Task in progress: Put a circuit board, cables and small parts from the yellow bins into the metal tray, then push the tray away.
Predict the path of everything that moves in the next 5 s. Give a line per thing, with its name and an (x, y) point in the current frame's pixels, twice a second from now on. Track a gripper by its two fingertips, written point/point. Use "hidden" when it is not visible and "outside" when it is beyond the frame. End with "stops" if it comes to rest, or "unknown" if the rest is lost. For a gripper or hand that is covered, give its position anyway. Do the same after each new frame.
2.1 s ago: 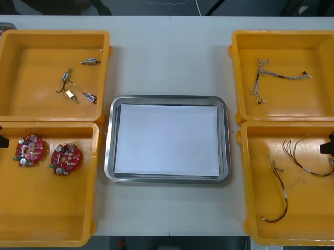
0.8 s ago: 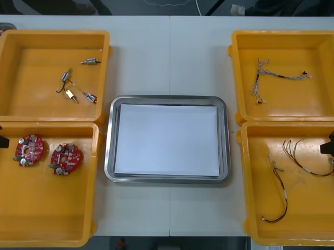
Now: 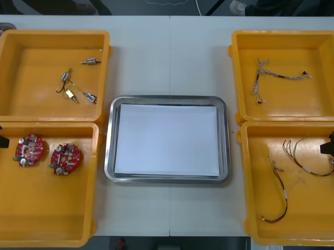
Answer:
robot's left gripper: (6, 145)/outside (6, 145)/outside (6, 145)/outside (6, 145)/outside (6, 149)/outside (8, 150)/outside (8, 153)/outside (9, 153)/outside (24, 163)/(13, 152) (32, 171)/(22, 159) (32, 168)/(22, 157)
robot's right gripper: (321, 150)/outside (321, 150)/outside (321, 150)/outside (321, 150)/outside (320, 152)/outside (319, 151)/outside (324, 153)/outside (325, 148)/outside (314, 156)/(324, 174) (306, 152)/(310, 169) (301, 155)/(303, 172)

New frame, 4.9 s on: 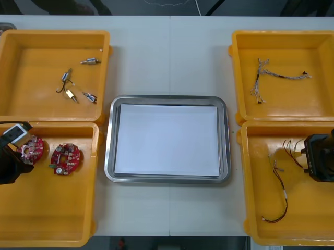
round red circuit board: (29, 151) (29, 151) (30, 149) (28, 150) (27, 150) (22, 149) (18, 148) (27, 146) (75, 144) (118, 145) (131, 147)
red, black and yellow cable: (307, 161) (307, 161) (303, 164) (308, 162) (321, 160) (323, 159) (325, 159) (318, 155) (315, 152) stops
robot's left gripper: (33, 168)/(23, 157) (32, 168)/(21, 157) (35, 167)/(25, 156) (36, 166)/(26, 156) (37, 168)/(27, 158) (34, 165)/(30, 161) (24, 163)/(21, 159) (24, 166)/(20, 161) (82, 162)/(78, 158) (130, 160)/(126, 156) (145, 161)/(141, 158)
robot's right gripper: (303, 154)/(305, 171) (299, 157)/(301, 173) (296, 165)/(296, 165) (302, 161)/(302, 161) (324, 156)/(324, 156) outside (333, 158)/outside (330, 160)/(330, 160) (327, 153)/(328, 153) (329, 150)/(329, 150) (329, 150)/(329, 150)

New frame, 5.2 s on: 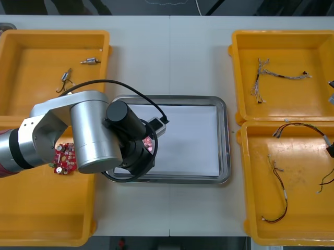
red, black and yellow cable: (315, 150) (315, 150) (289, 147) (243, 151) (214, 152) (202, 154) (190, 157) (187, 157) stops
robot's left gripper: (145, 161)/(142, 157) (150, 166)/(139, 154) (139, 152)/(127, 139) (117, 108)/(100, 100) (71, 84)/(54, 78) (66, 71)/(51, 68) (69, 67)/(54, 63) (75, 74)/(61, 70) (76, 74)/(62, 70) (72, 79)/(63, 76) (69, 81)/(64, 80)
robot's right gripper: (329, 151)/(329, 150) (328, 151)/(328, 151) (300, 146)/(300, 145) (253, 149)/(253, 149) (212, 144)/(212, 144) (191, 148)/(191, 147) (189, 149)/(189, 149) (187, 154)/(186, 150) (192, 159)/(190, 142) (204, 142)/(204, 123) (218, 109)/(223, 88)

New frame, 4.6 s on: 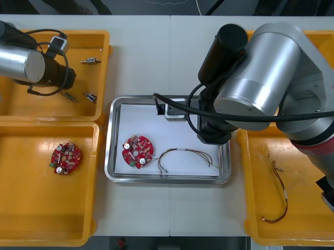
small silver cylindrical part: hidden hidden (72, 78) (90, 91) (122, 111) (131, 120) stops
robot's left gripper: (70, 79)/(65, 78) (66, 79)/(61, 77) (71, 75)/(66, 73) (103, 90)/(98, 89) (133, 113)/(128, 111) (136, 119)/(132, 117) (140, 122)/(126, 114) (127, 106)/(111, 100) (87, 78)/(68, 77) (73, 81)/(55, 83) (72, 86)/(57, 90)
robot's right gripper: (203, 133)/(204, 114) (227, 108)/(234, 87) (256, 96)/(272, 82) (272, 88)/(292, 85) (283, 73)/(303, 75) (298, 59)/(318, 65) (296, 44)/(312, 56) (288, 46)/(300, 58) (279, 54)/(285, 68) (276, 61)/(281, 74) (278, 68)/(282, 82)

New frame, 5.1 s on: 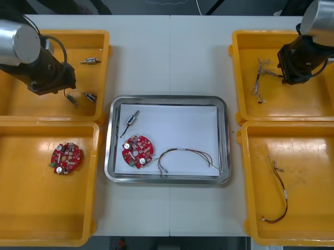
small brass part with wire: (71, 98) (71, 98) (69, 98) (55, 85) (53, 77) (59, 76) (63, 76) stops
white twisted cable: (287, 76) (287, 76) (286, 77) (284, 79) (285, 79) (292, 72) (297, 55) (284, 46) (247, 63) (213, 91) (197, 108)
robot's left gripper: (74, 88)/(59, 92) (80, 98)/(65, 101) (75, 101)/(71, 102) (57, 88)/(52, 89) (56, 81)/(50, 81) (67, 79)/(62, 79) stops
robot's right gripper: (278, 70)/(282, 84) (274, 75)/(278, 88) (274, 74)/(277, 87) (273, 80)/(273, 82) (273, 81)/(273, 81) (283, 73)/(284, 73) (293, 65)/(293, 65) (282, 45)/(282, 45) (245, 70)/(245, 70) (216, 99)/(216, 99) (205, 111)/(206, 111)

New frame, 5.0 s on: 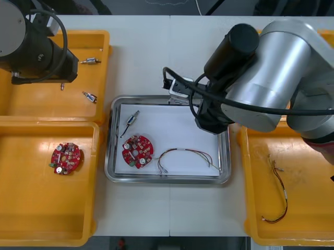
small brass part with wire: (63, 77) (63, 77) (63, 77) (63, 77) hidden hidden hidden hidden hidden hidden (145, 118)
white twisted cable: (197, 108) hidden hidden hidden hidden hidden (186, 123) stops
robot's left gripper: (67, 79)/(62, 79) (67, 79)/(62, 79) (67, 79)/(62, 79) (67, 79)/(62, 79) (67, 79)/(62, 79) (73, 82)/(68, 81) (117, 100)/(112, 99) (143, 116)/(138, 115) (153, 123)/(142, 120) (150, 119)/(134, 115) (116, 92)/(97, 93)
robot's right gripper: (205, 111)/(206, 111) (198, 111)/(198, 111) (192, 120)/(192, 120) (194, 122)/(194, 120) (198, 131)/(197, 115) (211, 125)/(212, 106) (242, 118)/(252, 99) (279, 130)/(298, 121) (296, 145)/(317, 142) (311, 149)/(333, 149) (312, 154)/(333, 155)

